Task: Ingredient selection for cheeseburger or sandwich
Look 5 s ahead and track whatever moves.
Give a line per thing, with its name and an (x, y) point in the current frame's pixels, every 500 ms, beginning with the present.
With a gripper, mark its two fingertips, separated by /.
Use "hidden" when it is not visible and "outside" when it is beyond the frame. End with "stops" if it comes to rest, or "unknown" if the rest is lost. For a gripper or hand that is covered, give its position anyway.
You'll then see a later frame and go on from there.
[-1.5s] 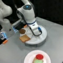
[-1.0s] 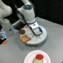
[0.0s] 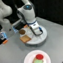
gripper: (36, 36)/(33, 31) (36, 36)/(33, 31) (37, 35)/(33, 31) (37, 35)/(33, 31) (36, 35)/(33, 31) (36, 35)/(33, 31) (36, 34)/(33, 30) (37, 34)/(34, 28) (34, 31)/(33, 25) (31, 31)/(33, 25) (26, 32)/(30, 26)

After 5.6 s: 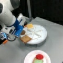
gripper: (18, 35)/(23, 27) (17, 38)/(22, 30) (18, 41)/(21, 33) (18, 43)/(20, 35) (18, 45)/(19, 38) (19, 45)/(19, 38) (22, 43)/(21, 37) (23, 43)/(23, 37) (25, 43)/(25, 38) (25, 44)/(25, 38) (23, 44)/(23, 38)

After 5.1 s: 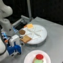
bread slice: (26, 39) (26, 39) (26, 39) (26, 39) (26, 39) (26, 39) (26, 39) (26, 39) (25, 40) (24, 40) (25, 40)
gripper: (23, 43)/(23, 38) (22, 41)/(22, 35) (22, 41)/(22, 35) (22, 42)/(23, 36) (23, 42)/(23, 36) (23, 42)/(23, 36) (23, 41)/(24, 38) (24, 41)/(24, 40) (24, 41)/(24, 40) (22, 42)/(22, 41) (21, 42)/(22, 41)

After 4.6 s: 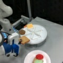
bread slice: (24, 40) (25, 40) (32, 45) (34, 51) (35, 55) (36, 56) (35, 57) (35, 57) (35, 57) (34, 58) (34, 58)
gripper: (22, 42)/(22, 41) (22, 42)/(22, 41) (30, 46)/(30, 45) (31, 52)/(32, 51) (34, 54)/(35, 53) (36, 55)/(36, 53) (36, 56)/(36, 54) (36, 58)/(36, 56) (35, 59)/(35, 57) (35, 60)/(35, 58) (35, 60)/(36, 58)

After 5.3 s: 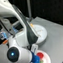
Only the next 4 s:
gripper: (35, 60)/(36, 58) outside/(37, 55) outside/(37, 54) outside/(37, 53) (35, 60)/(38, 49) (34, 53)/(39, 43) (31, 45)/(37, 37) (31, 38)/(37, 31) (28, 33)/(35, 27)

